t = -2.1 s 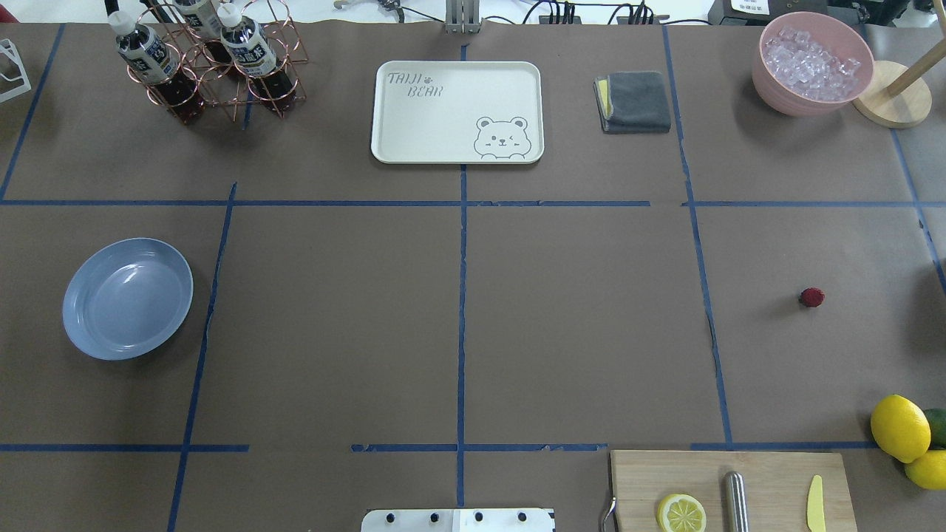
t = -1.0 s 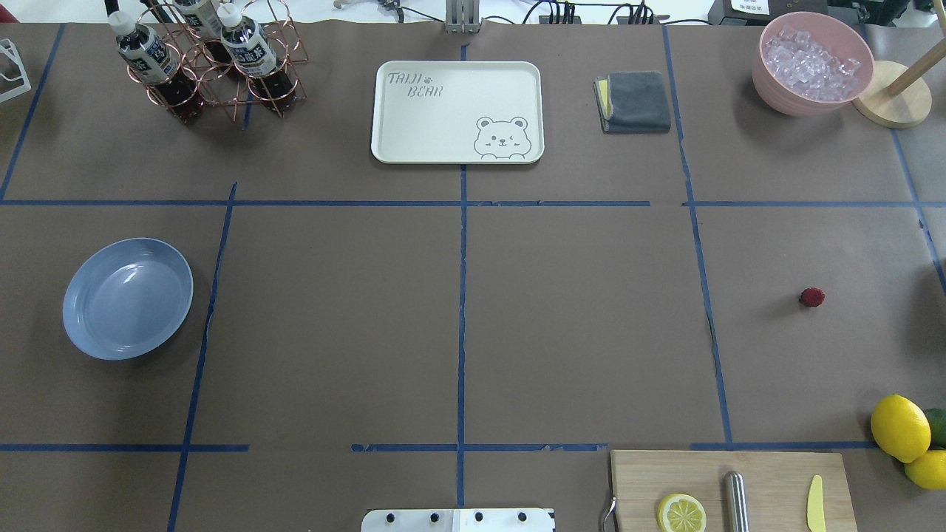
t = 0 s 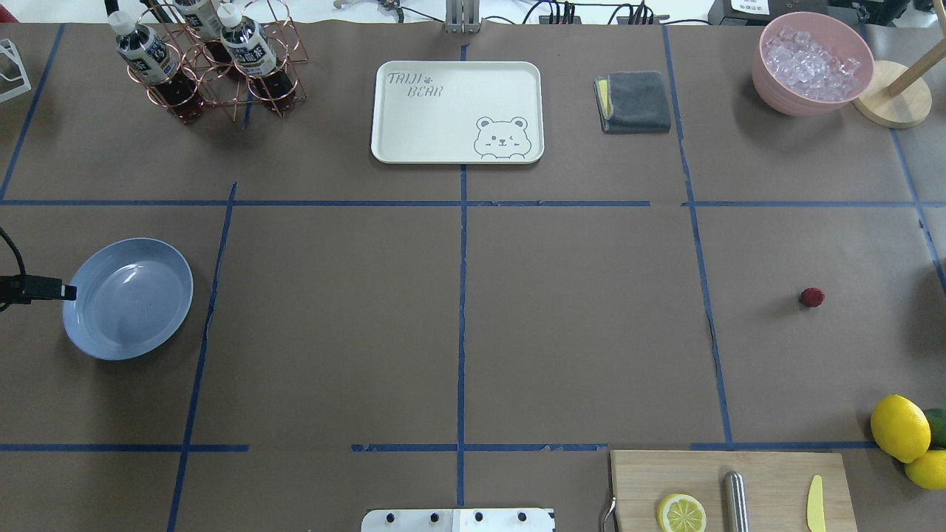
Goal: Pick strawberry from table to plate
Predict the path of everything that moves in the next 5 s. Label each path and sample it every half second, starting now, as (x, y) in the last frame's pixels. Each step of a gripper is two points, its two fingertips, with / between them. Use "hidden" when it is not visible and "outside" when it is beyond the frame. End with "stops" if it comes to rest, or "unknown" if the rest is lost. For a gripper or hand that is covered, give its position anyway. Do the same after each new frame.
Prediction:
blue plate: (127, 299) (127, 299) (127, 299) (126, 299) (130, 302) (188, 275) (296, 217) (443, 247) (465, 283) (466, 293) (466, 294)
robot's left gripper: (28, 296)/(71, 293) (51, 299)/(88, 298) (57, 301)/(84, 300) (63, 303)/(83, 303) (75, 303)/(79, 303) (90, 269)/(94, 269) (222, 215)/(225, 214) (382, 268)/(385, 266) (408, 306)/(411, 304) (392, 317)/(419, 303) (356, 298)/(409, 274)
robot's right gripper: outside outside outside outside outside outside outside outside outside outside (927, 194)/outside

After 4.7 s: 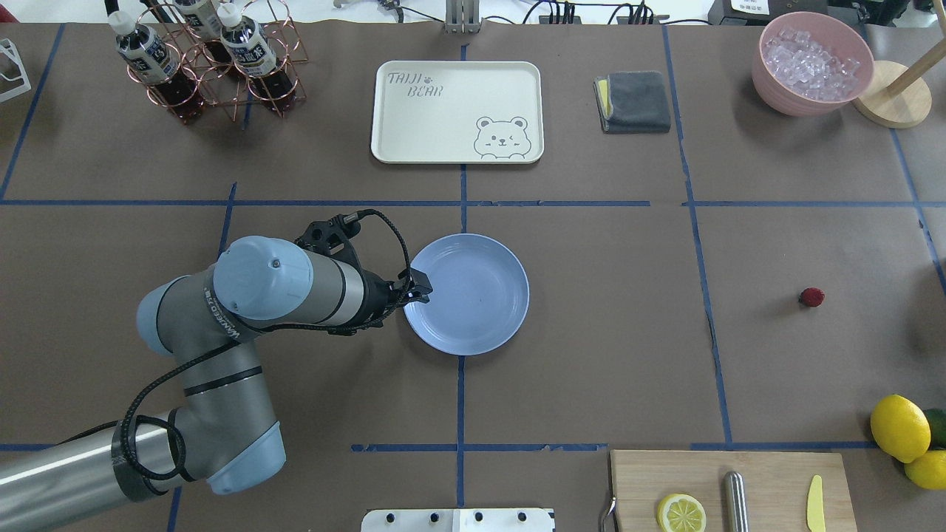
red strawberry: (811, 297) (811, 297) (811, 297) (811, 297) (811, 297) (811, 297) (811, 297) (799, 292) (745, 269) (690, 246) (591, 251)
robot's left gripper: (386, 316)/(420, 299) (339, 279)/(394, 256) (284, 215)/(343, 194) (266, 195)/(327, 176) (261, 197)/(322, 178) (261, 198)/(321, 179) (262, 198)/(322, 179) (261, 197)/(322, 178) (250, 187)/(311, 168) (199, 179)/(262, 173) (130, 170)/(194, 175)
robot's right gripper: outside (899, 206)/outside (838, 252)/(892, 252) (800, 280)/(853, 282) (789, 286)/(840, 287) (791, 286)/(824, 287) (797, 290)/(829, 291) (798, 290)/(825, 291) (791, 283)/(809, 283) (718, 242)/(737, 243) (568, 240)/(589, 242)

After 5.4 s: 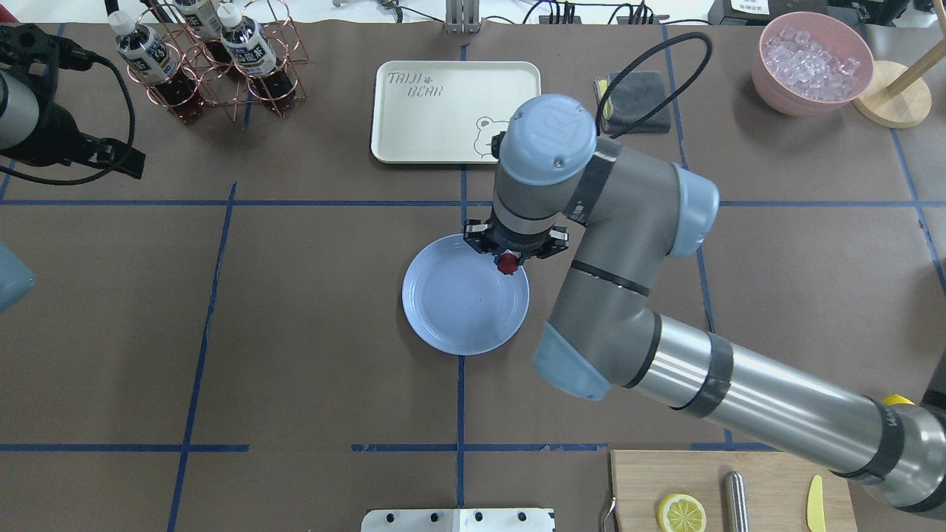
red strawberry: (507, 263) (475, 282) (470, 296) stops
robot's left gripper: (75, 160)/(140, 172) (37, 156)/(103, 173) (32, 156)/(99, 173) (34, 155)/(100, 172) (36, 156)/(101, 172) outside/(46, 154) outside outside outside outside outside
robot's right gripper: (502, 257)/(522, 258) (465, 277)/(484, 278) (460, 292)/(479, 293) (445, 289)/(484, 291) (460, 245)/(518, 251) (568, 190)/(632, 194) (747, 161)/(810, 151) (896, 161)/outside outside outside outside

